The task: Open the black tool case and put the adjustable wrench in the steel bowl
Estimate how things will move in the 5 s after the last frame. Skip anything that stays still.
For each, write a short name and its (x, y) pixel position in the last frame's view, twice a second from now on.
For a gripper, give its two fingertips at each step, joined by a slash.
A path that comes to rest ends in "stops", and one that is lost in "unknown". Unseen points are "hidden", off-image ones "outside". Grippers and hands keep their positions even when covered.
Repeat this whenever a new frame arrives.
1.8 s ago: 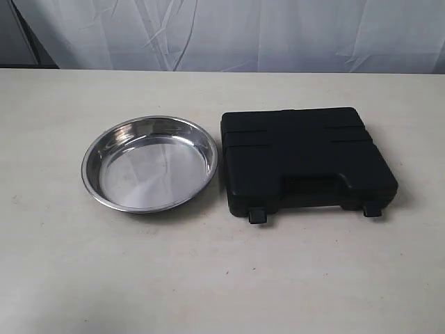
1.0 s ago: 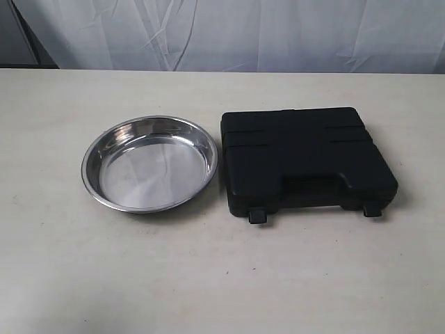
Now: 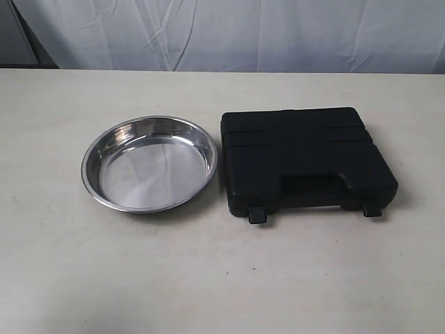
robot's right gripper: outside outside (394, 65)/(394, 65) (375, 130)/(375, 130) (311, 170)/(311, 170) (303, 199)/(322, 174) (304, 212)/(324, 183) (306, 209)/(318, 190) (306, 201)/(317, 185) (313, 165)/(313, 165) (291, 204)/(308, 180)

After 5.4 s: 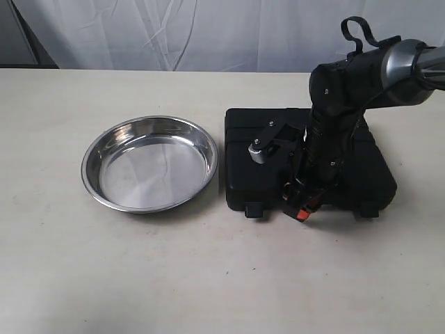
black tool case: (309, 161) (309, 161) (309, 161) (311, 160) (314, 160) (322, 158) (334, 145) (345, 134) (353, 125) (352, 130) (348, 154)
adjustable wrench with black handle: hidden hidden hidden hidden hidden (319, 166) (319, 173) (317, 175) (328, 168) stops
robot's right gripper: (296, 217)/(310, 193) (297, 213)/(310, 192) (298, 211)/(309, 193) (300, 211)/(309, 195) (301, 184)/(309, 169) (317, 116)/(325, 101) (345, 56)/(352, 45) (380, 28)/(387, 17) (395, 22)/(404, 11) (393, 28)/(412, 3) (370, 89)/(388, 80)

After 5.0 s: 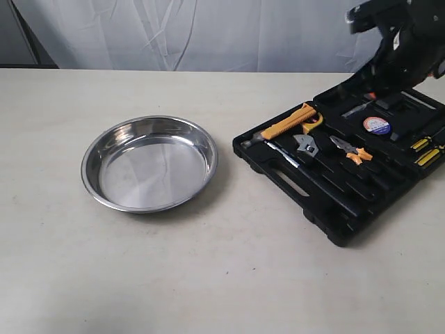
black tool case: (348, 154) (348, 154) (348, 154) (348, 154) (348, 154) (340, 155) (339, 156) (336, 157) stops
adjustable wrench with black handle: (328, 167) (328, 167) (328, 167) (328, 167) (328, 167) (316, 166) (314, 167) (311, 163) (301, 141) (260, 120) (176, 116)
robot's right gripper: (370, 89)/(388, 80) (324, 151)/(351, 141) (310, 169)/(333, 155) (312, 174)/(334, 160) (311, 176)/(326, 166) (302, 175)/(312, 170) (301, 171)/(312, 166) (300, 167)/(311, 163) (299, 148)/(310, 144) (241, 116)/(253, 111) (152, 118)/(164, 114)

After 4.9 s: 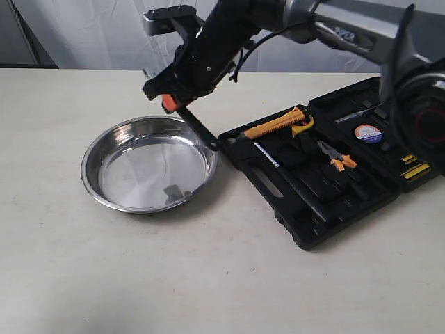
adjustable wrench with black handle: (180, 109) (161, 141) (162, 151) (161, 158) (158, 167) stops
robot's right gripper: (162, 109)/(174, 105) (142, 143)/(154, 138) (145, 154)/(156, 149) (142, 154)/(158, 145) (160, 115)/(160, 115) (212, 81)/(212, 81) (329, 60)/(329, 60) outside outside outside outside

